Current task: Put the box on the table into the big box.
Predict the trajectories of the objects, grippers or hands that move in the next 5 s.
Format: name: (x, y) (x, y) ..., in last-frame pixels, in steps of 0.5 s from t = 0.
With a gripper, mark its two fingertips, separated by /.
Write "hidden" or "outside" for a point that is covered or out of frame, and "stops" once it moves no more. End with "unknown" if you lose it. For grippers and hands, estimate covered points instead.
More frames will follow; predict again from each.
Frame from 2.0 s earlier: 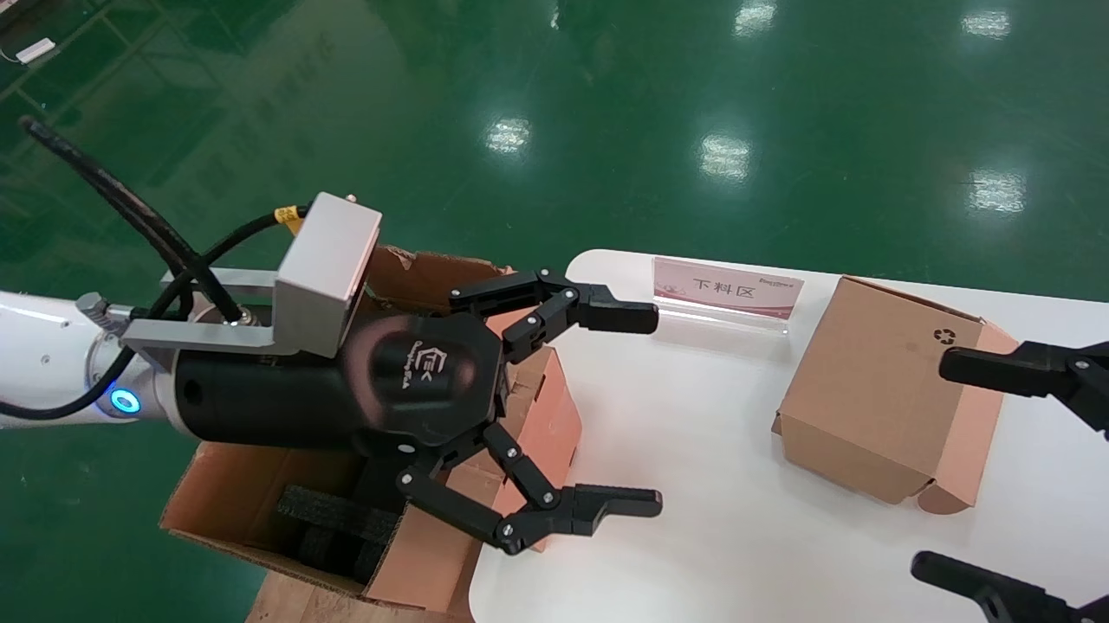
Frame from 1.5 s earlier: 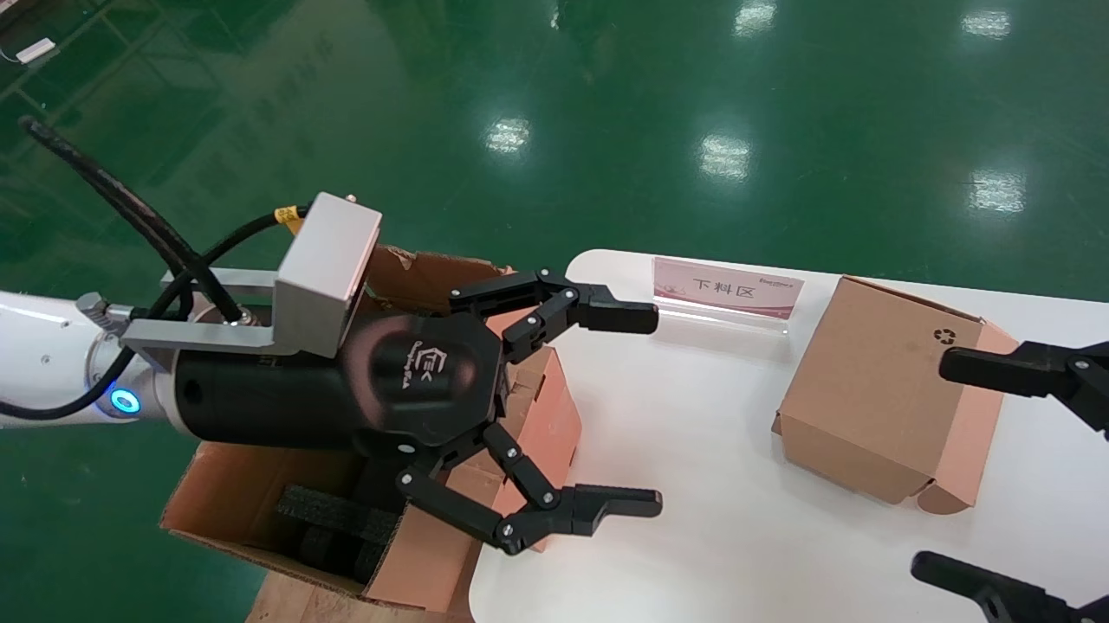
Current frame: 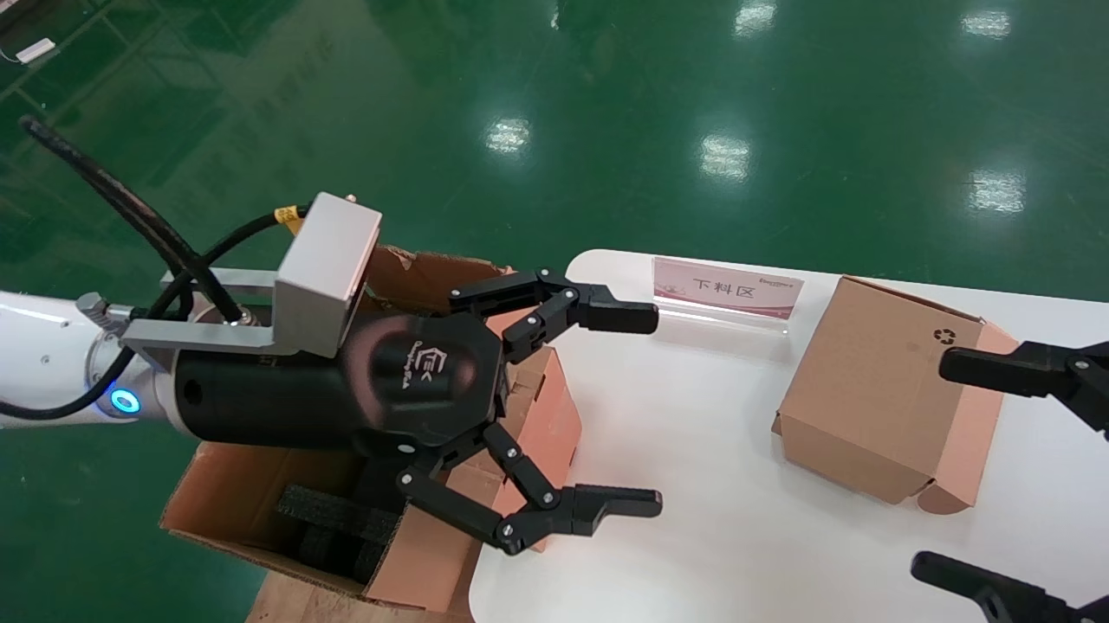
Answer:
robot's left gripper: (639, 503)/(642, 343) (639, 503)/(642, 343) (638, 498)/(639, 346) (610, 432)/(597, 333) (572, 361)/(553, 278) (531, 350)/(503, 284) (526, 353)/(482, 306) (524, 360)/(470, 317) (528, 392)/(471, 346) (535, 438)/(478, 388) (538, 457)/(481, 408)

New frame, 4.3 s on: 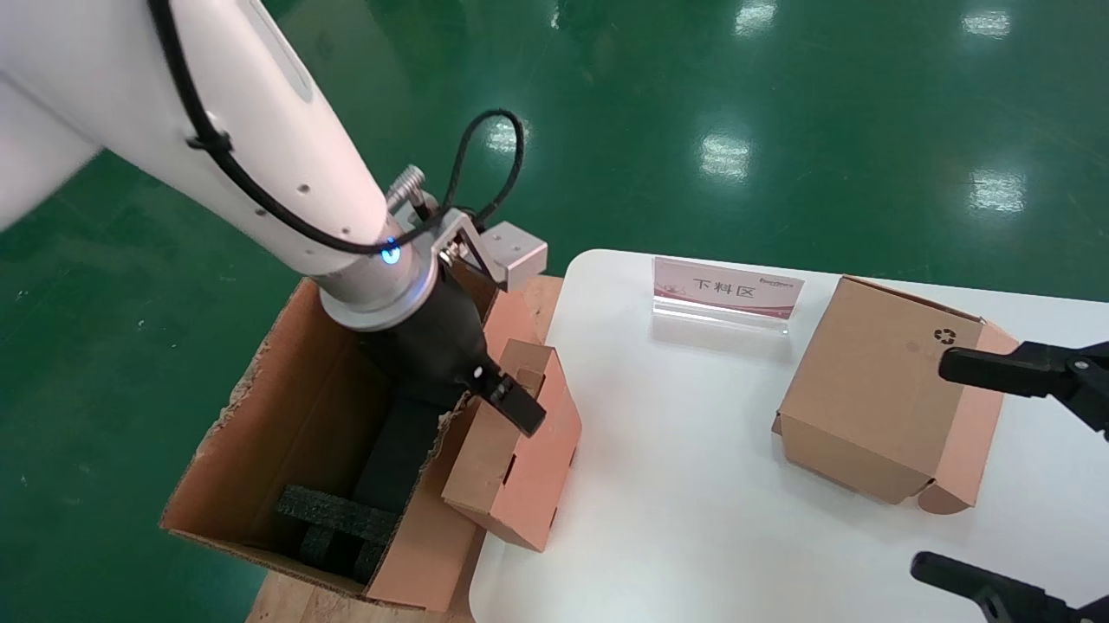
small flat cardboard box: (515, 447) (515, 447) (515, 447) (515, 447) (512, 445) (510, 441) (506, 389) (511, 228) (424, 88) (347, 162) (279, 286)
robot's left gripper: (532, 423)/(476, 374) (537, 451)/(481, 402) (538, 462)/(481, 414) (538, 465)/(480, 418) (535, 464)/(484, 422) (527, 458)/(493, 431) (512, 407)/(498, 397) (508, 262)/(494, 255) (412, 104)/(397, 94) (302, 165)/(288, 155) (256, 282)/(242, 275)
robot's right gripper: (1055, 601)/(1066, 401) (1055, 601)/(1066, 401) (1055, 601)/(1066, 401) (1055, 601)/(1066, 401) (1056, 601)/(1066, 401) (1055, 600)/(1066, 401) (1036, 575)/(1048, 411) (1011, 525)/(1019, 438) (1004, 488)/(1006, 466) stops

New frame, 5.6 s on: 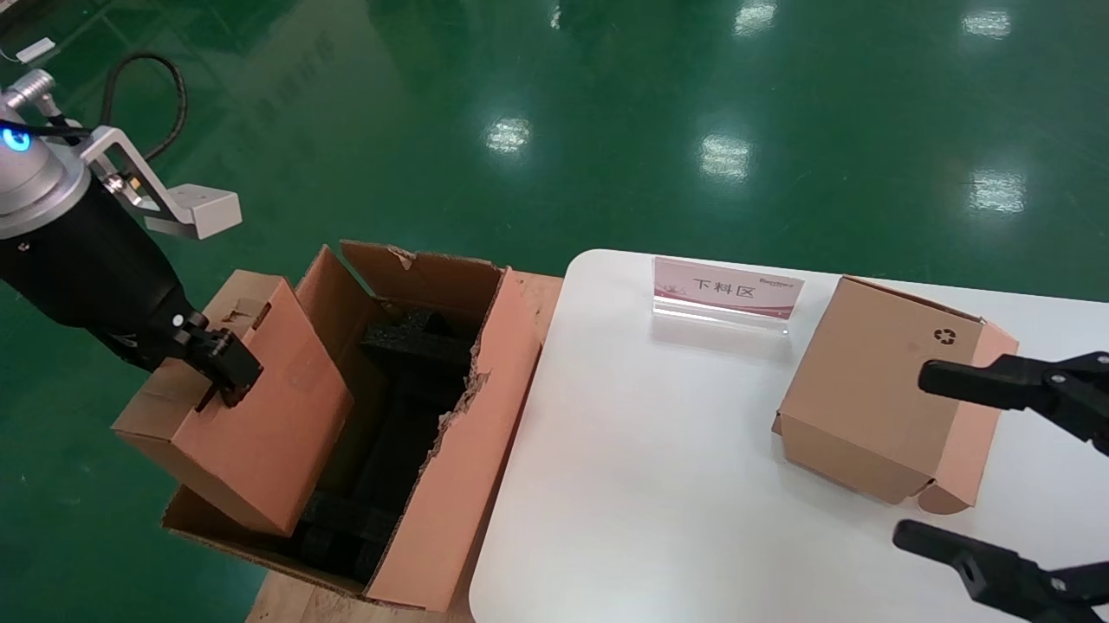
small flat cardboard box: (236, 401) (257, 386) (284, 370) (287, 378) (290, 385) (288, 395) (289, 402) (291, 408) (296, 412) (329, 421) (355, 448)
robot's left gripper: (248, 391)/(233, 386) (263, 383)/(249, 378) (285, 371)/(272, 366) (291, 373)/(278, 369) (287, 386)/(275, 382) (283, 401)/(271, 396) (286, 411)/(274, 406) (291, 417)/(281, 414) (292, 419)/(281, 415) (299, 422)/(273, 412) (314, 416)/(267, 398)
robot's right gripper: (1011, 525)/(1019, 438) (1040, 579)/(1051, 409) (1054, 599)/(1065, 401) stops

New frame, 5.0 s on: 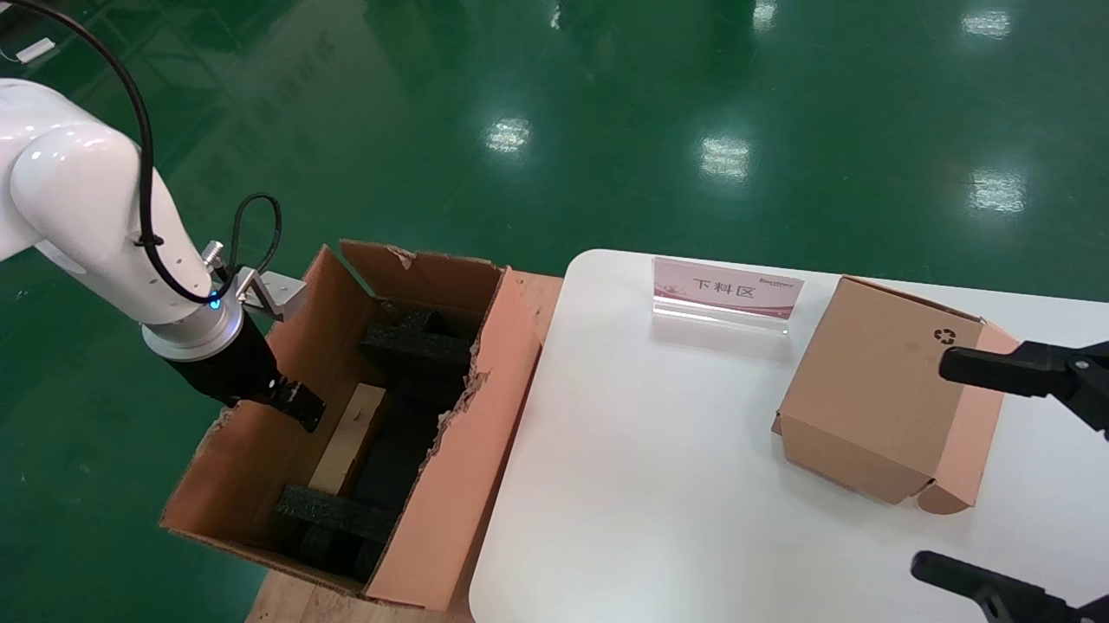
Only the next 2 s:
robot's left gripper: (314, 416)/(267, 398) (352, 356)/(297, 337) (382, 282)/(332, 261) (387, 262)/(343, 232) (416, 277)/(375, 242)

